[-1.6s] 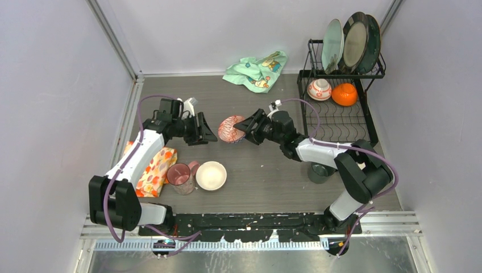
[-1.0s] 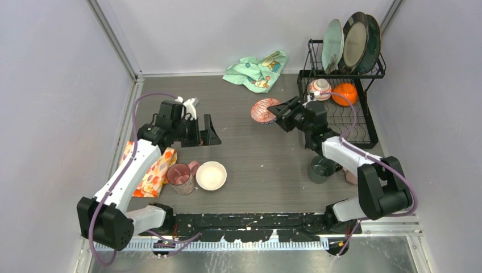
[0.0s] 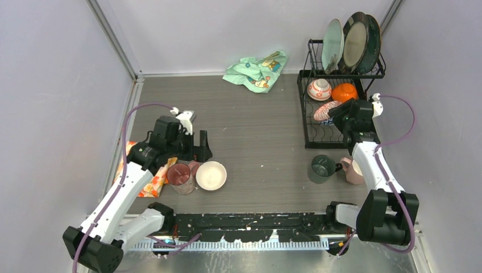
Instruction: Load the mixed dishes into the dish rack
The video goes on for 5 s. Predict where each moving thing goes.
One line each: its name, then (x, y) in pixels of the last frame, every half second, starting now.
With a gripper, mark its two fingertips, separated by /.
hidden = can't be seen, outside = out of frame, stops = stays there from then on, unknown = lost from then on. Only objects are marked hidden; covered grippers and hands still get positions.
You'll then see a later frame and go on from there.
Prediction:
blue and red patterned bowl: (328, 112) (337, 119) (346, 125) (349, 127) (349, 127) (349, 127) (348, 126) (339, 121) (328, 116) (324, 114) (323, 113)
right gripper: (328, 112)/(334, 121) (334, 115)/(336, 122) (340, 118)/(338, 123) (342, 118)/(339, 122) (341, 118)/(338, 123) (339, 120)/(336, 123) (338, 120)/(335, 123) (334, 114)/(332, 118) (329, 108)/(331, 114) (328, 105)/(332, 113) (328, 104)/(332, 112)

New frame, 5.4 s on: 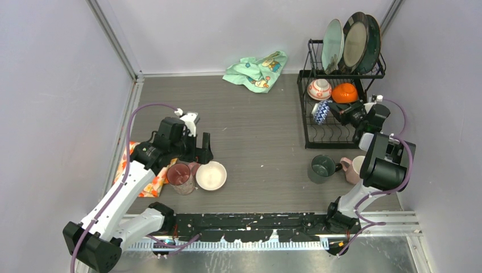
blue and red patterned bowl: (322, 112) (325, 113) (329, 115) (333, 121) (330, 127) (330, 127) (329, 126) (326, 118) (322, 111) stops
right gripper: (328, 103)/(331, 112) (334, 106)/(336, 114) (339, 109)/(341, 117) (346, 116)/(347, 125) (345, 121)/(349, 134) (338, 119)/(346, 135) (333, 117)/(341, 133) (331, 113)/(338, 127) (334, 109)/(340, 122) (344, 105)/(347, 118) (348, 101)/(349, 115)

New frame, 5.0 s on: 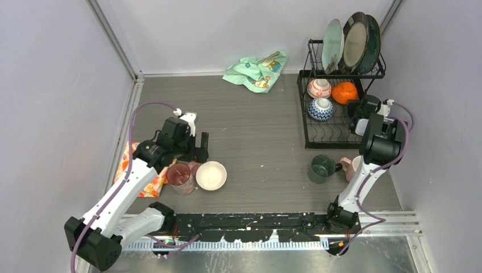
cream bowl: (211, 176) (211, 176) (211, 176) (211, 176) (211, 176) (211, 176) (211, 176) (217, 173) (224, 164) (229, 154) (231, 150)
left gripper: (209, 157)/(196, 158) (199, 158)/(188, 157) (198, 156)/(186, 156) (209, 166)/(198, 164) (221, 176)/(211, 173) (228, 183)/(220, 179) (227, 185)/(221, 181) (233, 184)/(227, 180) (236, 180)/(231, 175) (235, 172)/(232, 168) (235, 169)/(231, 164)
right gripper: (348, 101)/(349, 115) (346, 94)/(347, 110) (349, 92)/(350, 110) (335, 100)/(341, 118) (321, 109)/(332, 126) (311, 115)/(325, 131) (307, 117)/(320, 134) (299, 116)/(310, 134) (276, 121)/(287, 137) (251, 130)/(263, 144) (243, 137)/(253, 151)

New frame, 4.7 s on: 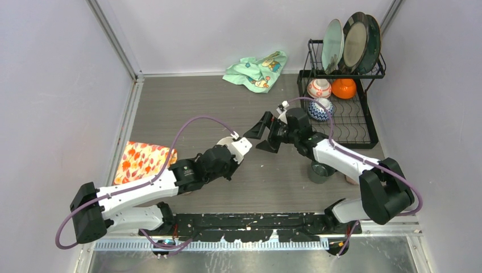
cream bowl: (230, 150) (231, 151) (234, 151) (235, 150) (237, 150) (238, 149) (242, 145) (257, 129) (273, 113) (301, 116) (325, 119)
left gripper: (234, 169)/(230, 164) (236, 169)/(232, 164) (238, 169)/(234, 164) (239, 169)/(235, 164) (240, 170)/(235, 164) (240, 172)/(233, 165) (243, 174)/(233, 168) (234, 167)/(222, 162) (222, 159)/(209, 154) (212, 168)/(199, 162) (206, 175)/(192, 168)
right gripper: (244, 135)/(256, 147) (243, 139)/(250, 154) (242, 140)/(249, 156) (243, 140)/(249, 156) (244, 141)/(249, 156) (246, 141)/(249, 156) (248, 141)/(252, 152) (260, 126)/(267, 137) (273, 110)/(283, 122) (301, 112)/(311, 123) (323, 114)/(330, 123)

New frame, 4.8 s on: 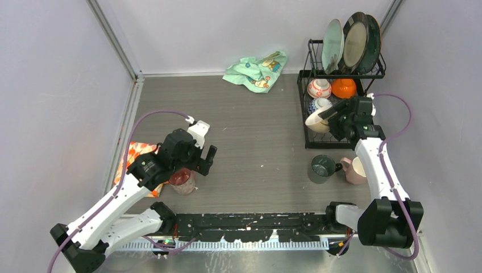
cream bowl: (319, 119) (335, 119) (349, 119) (352, 120) (352, 117) (347, 121) (350, 122) (350, 123) (350, 123) (348, 123) (341, 119)
right gripper: (319, 115)/(328, 125) (330, 113)/(334, 120) (341, 111)/(339, 115) (343, 111)/(340, 114) (342, 109)/(338, 112) (341, 110)/(337, 113) (343, 112)/(338, 115) (343, 113)/(338, 116) (342, 114)/(337, 117) (340, 114)/(336, 117) (335, 110)/(332, 114)

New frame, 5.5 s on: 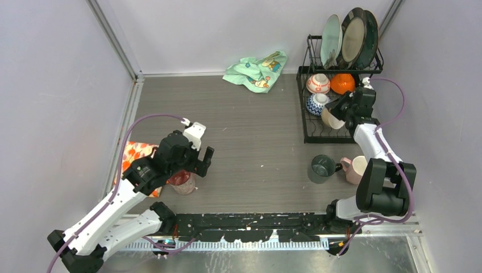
cream bowl: (334, 115) (330, 110) (325, 110) (321, 114) (322, 121) (326, 124) (330, 124) (324, 124) (319, 124) stops
left gripper: (205, 176)/(192, 170) (215, 166)/(201, 160) (222, 159)/(208, 154) (226, 155)/(212, 151) (223, 157)/(210, 153) (220, 159)/(207, 155) (218, 161)/(205, 157) (217, 163)/(203, 158) stops
right gripper: (330, 106)/(328, 110) (331, 99)/(334, 107) (327, 100)/(331, 109) (323, 104)/(328, 112) (321, 111)/(327, 119) (323, 113)/(330, 122) (326, 115)/(334, 123) (321, 115)/(329, 123) (316, 114)/(325, 123) (322, 114)/(328, 128) (335, 115)/(337, 131)

